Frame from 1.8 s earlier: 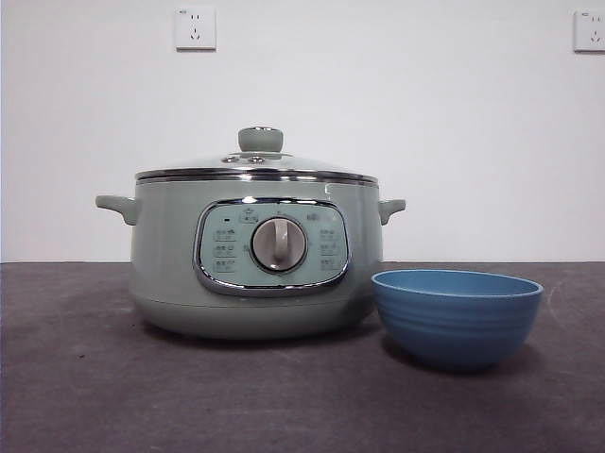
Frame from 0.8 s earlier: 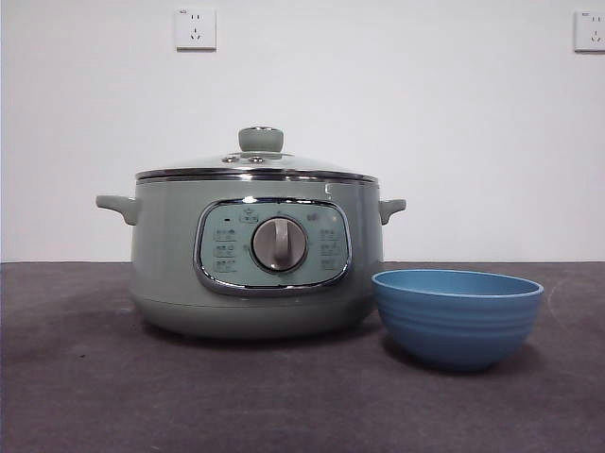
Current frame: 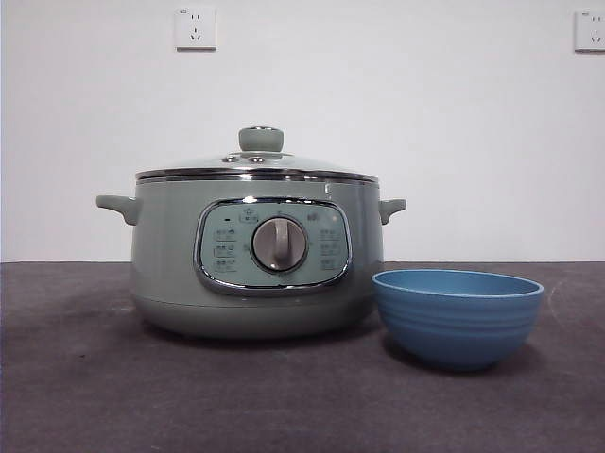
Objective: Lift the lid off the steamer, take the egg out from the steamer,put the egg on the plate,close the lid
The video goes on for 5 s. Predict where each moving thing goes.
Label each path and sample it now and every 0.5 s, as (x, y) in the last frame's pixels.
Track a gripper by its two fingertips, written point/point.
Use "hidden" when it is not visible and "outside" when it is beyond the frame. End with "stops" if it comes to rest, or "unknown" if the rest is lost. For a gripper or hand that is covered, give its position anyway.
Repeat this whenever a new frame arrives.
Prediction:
glass lid with knob: (256, 160) (256, 160) (256, 160) (256, 160) (256, 160) (256, 160) (256, 158) (251, 115) hidden hidden hidden
left gripper: outside outside (197, 38)/(251, 6) (224, 100)/(279, 77) (241, 133)/(290, 122) (251, 150)/(294, 151) (251, 148)/(294, 149) (244, 92)/(288, 92) outside outside outside
right gripper: outside outside outside outside outside outside outside outside (430, 4)/(487, 40) (270, 64)/(343, 114) (215, 218)/(291, 229)

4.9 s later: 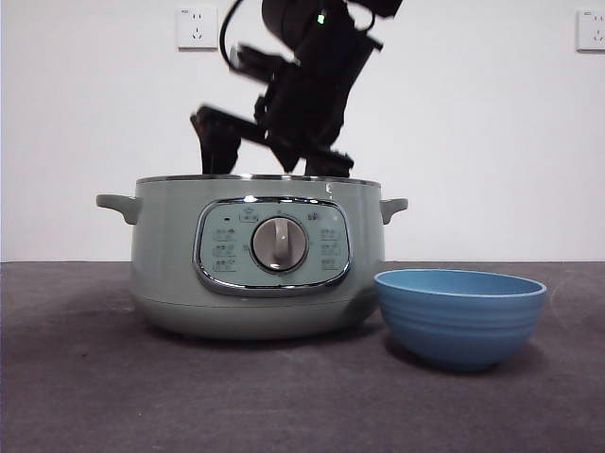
glass lid with knob: hidden hidden hidden hidden hidden hidden hidden hidden hidden (200, 53) (243, 120)
brown egg: hidden hidden hidden (422, 0) (463, 165) (468, 272) hidden hidden hidden hidden hidden
right gripper: (214, 212)/(291, 224) (225, 241)/(278, 249) outside outside (425, 171)/(489, 169) (420, 297)/(484, 293) (395, 312)/(456, 314) (395, 170)/(457, 189) (432, 2)/(492, 39) outside outside

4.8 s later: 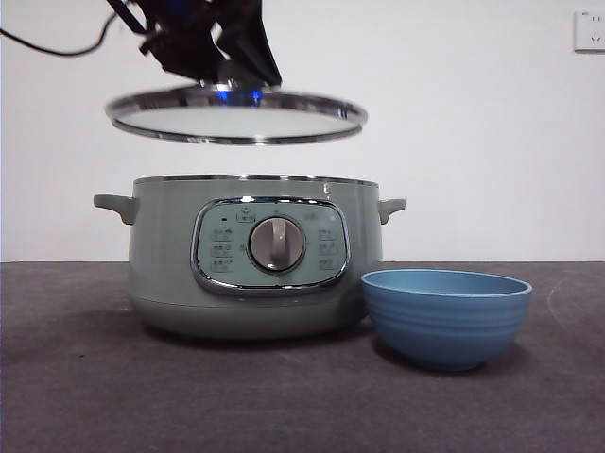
glass lid with knob: (236, 109) (254, 138) (256, 151) (258, 160) stops
left gripper: (232, 84)/(279, 83) (249, 120)/(292, 120) (251, 139)/(295, 139) (254, 149)/(296, 149) (251, 150)/(295, 151) (235, 132)/(296, 126) (211, 37)/(274, 14) outside outside outside outside

